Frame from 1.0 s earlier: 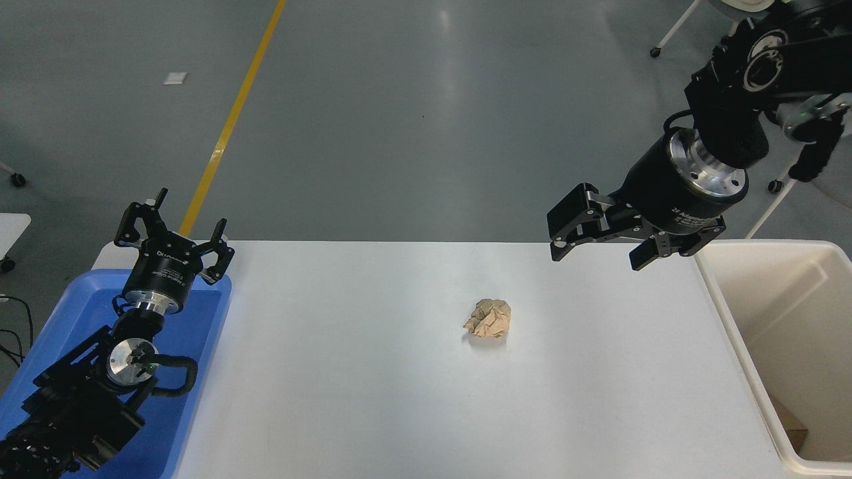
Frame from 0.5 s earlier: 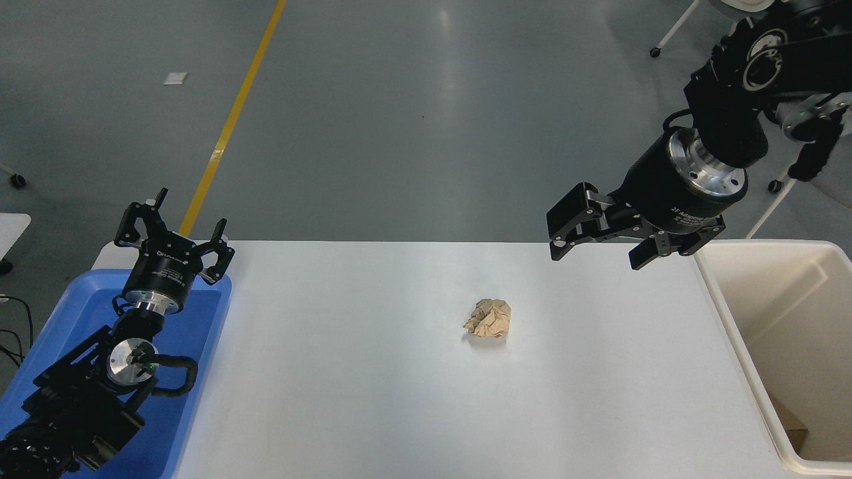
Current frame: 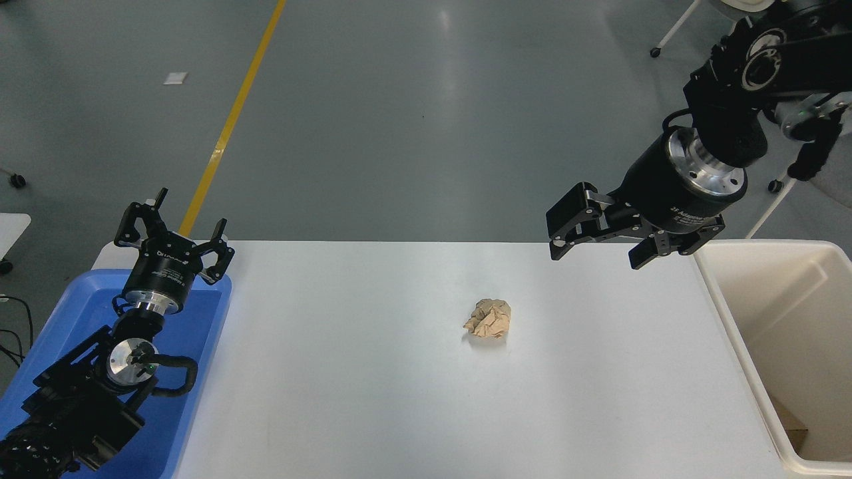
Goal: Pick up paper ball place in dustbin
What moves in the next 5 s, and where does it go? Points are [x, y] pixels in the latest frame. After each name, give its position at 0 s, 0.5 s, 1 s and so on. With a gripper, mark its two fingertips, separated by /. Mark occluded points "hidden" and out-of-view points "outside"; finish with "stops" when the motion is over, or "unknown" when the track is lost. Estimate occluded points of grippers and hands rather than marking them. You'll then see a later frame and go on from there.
robot's right gripper: [557, 249]/[630, 258] [557, 249]/[630, 258] [556, 248]/[629, 257] [545, 246]/[616, 253] [502, 217]/[565, 230] [479, 198]/[534, 212] [508, 238]/[555, 255] [506, 280]/[548, 302] [487, 291]/[526, 318] [485, 298]/[521, 326] [486, 303]/[512, 321]

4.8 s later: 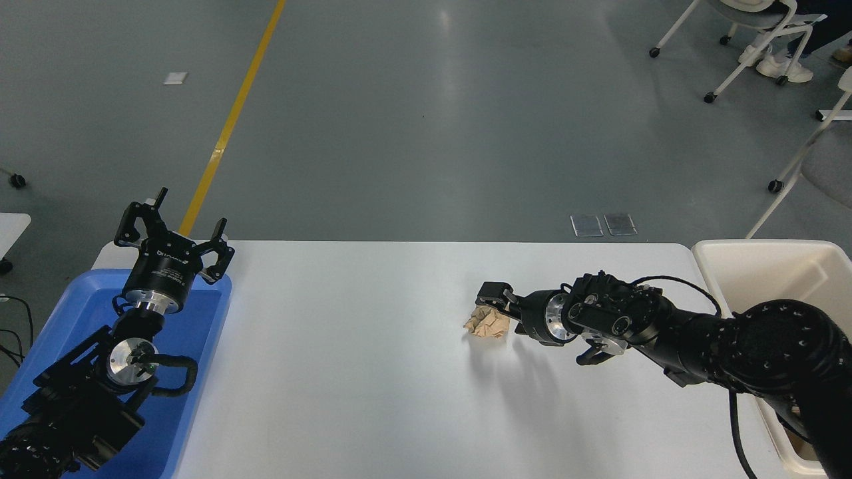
crumpled brown paper ball: [489, 319] [486, 321] [473, 289] [472, 245] [520, 164] [580, 133] [697, 141] [798, 193] [839, 289] hidden hidden
robot's right gripper: [483, 299]/[518, 325] [492, 318]/[492, 318] [480, 299]/[480, 299] [484, 234]/[484, 234] [537, 144]/[537, 144] [584, 115]/[584, 115] [710, 119]/[710, 119] [839, 185]/[839, 185] outside [840, 333]/outside [833, 306]/outside

